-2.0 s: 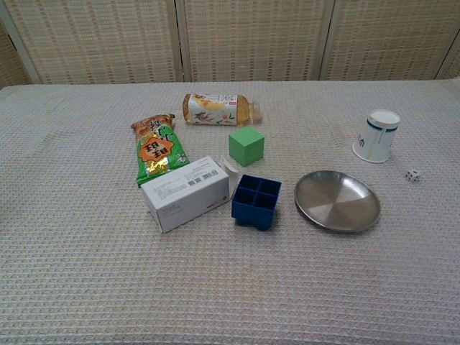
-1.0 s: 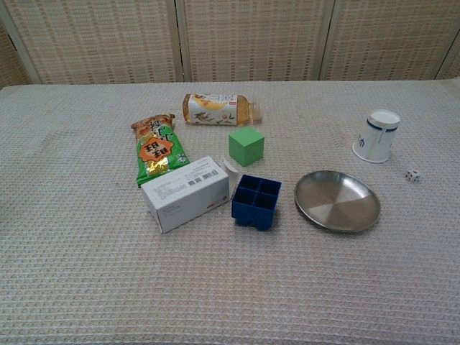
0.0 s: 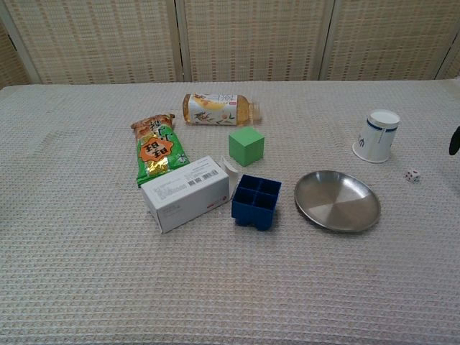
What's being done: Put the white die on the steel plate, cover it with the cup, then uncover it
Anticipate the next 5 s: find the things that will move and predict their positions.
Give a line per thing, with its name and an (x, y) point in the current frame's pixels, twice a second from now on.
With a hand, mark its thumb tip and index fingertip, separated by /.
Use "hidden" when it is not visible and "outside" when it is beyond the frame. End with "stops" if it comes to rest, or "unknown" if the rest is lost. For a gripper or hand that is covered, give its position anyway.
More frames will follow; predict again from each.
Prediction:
white die: (413, 175) (413, 175) (413, 175) (413, 175) (413, 175) (412, 175) (410, 177) (410, 177) (410, 177) (398, 174) (357, 180)
right robot hand: (459, 169)/(452, 153) (456, 175)/(443, 161) (450, 177)/(439, 164) (442, 180)/(432, 167) (429, 181)/(421, 170) (421, 182)/(415, 170) (417, 180)/(421, 175) (418, 178)/(419, 173) (414, 181)/(400, 162) (401, 178)/(396, 167) (362, 184)/(355, 172)

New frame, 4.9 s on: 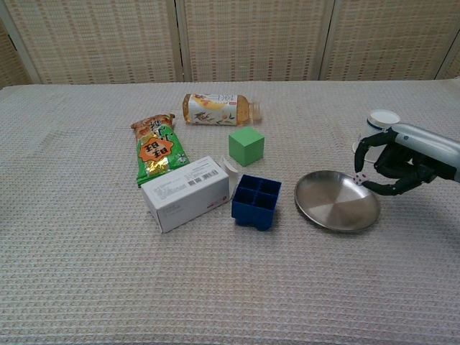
white die: (360, 179) (345, 185) (354, 201) (359, 211) (359, 211) (359, 211) (359, 211) (359, 211) hidden hidden hidden
white paper cup: (377, 137) (377, 137) (377, 137) (377, 137) (377, 137) (378, 136) (371, 134) (360, 152) (367, 187) (365, 194) (357, 193)
right robot hand: (364, 183)/(358, 171) (350, 189)/(341, 178) (358, 151)/(345, 125) (363, 118)/(349, 71) (367, 125)/(354, 72) (366, 139)/(358, 102) (354, 134)/(351, 114) (345, 150)/(340, 131) (352, 188)/(342, 167) (347, 199)/(337, 178) (338, 202)/(329, 180)

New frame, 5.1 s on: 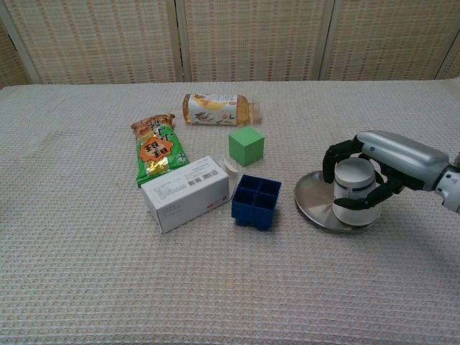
white die: hidden hidden hidden hidden hidden (335, 199) hidden hidden hidden (323, 206) (323, 206)
white paper cup: (356, 193) (359, 193) (353, 190) (338, 187) (334, 180) (338, 175) (330, 190) (328, 197) (330, 193) (341, 157) (413, 120)
round steel plate: (337, 201) (338, 202) (338, 203) (337, 203) (335, 204) (334, 206) (333, 207) stops
right robot hand: (336, 202)/(328, 180) (340, 201)/(333, 181) (334, 198)/(328, 179) (318, 194)/(314, 177) (313, 189)/(310, 172) (316, 187)/(313, 168) (310, 200)/(305, 183) (308, 205)/(302, 190) (309, 201)/(305, 186) (318, 165)/(313, 147) (387, 129)/(386, 110)

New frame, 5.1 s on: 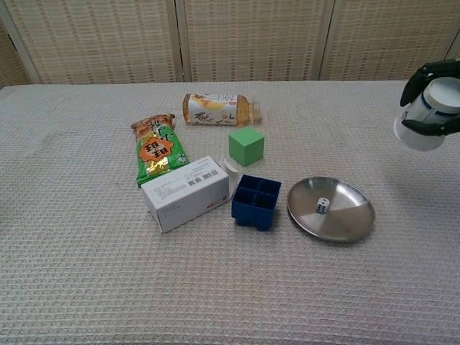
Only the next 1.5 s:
white paper cup: (431, 114) (438, 140) (395, 149) (398, 153)
right robot hand: (404, 122)/(403, 103) (415, 147)/(411, 123) (415, 158)/(401, 106) (432, 147)/(418, 72)

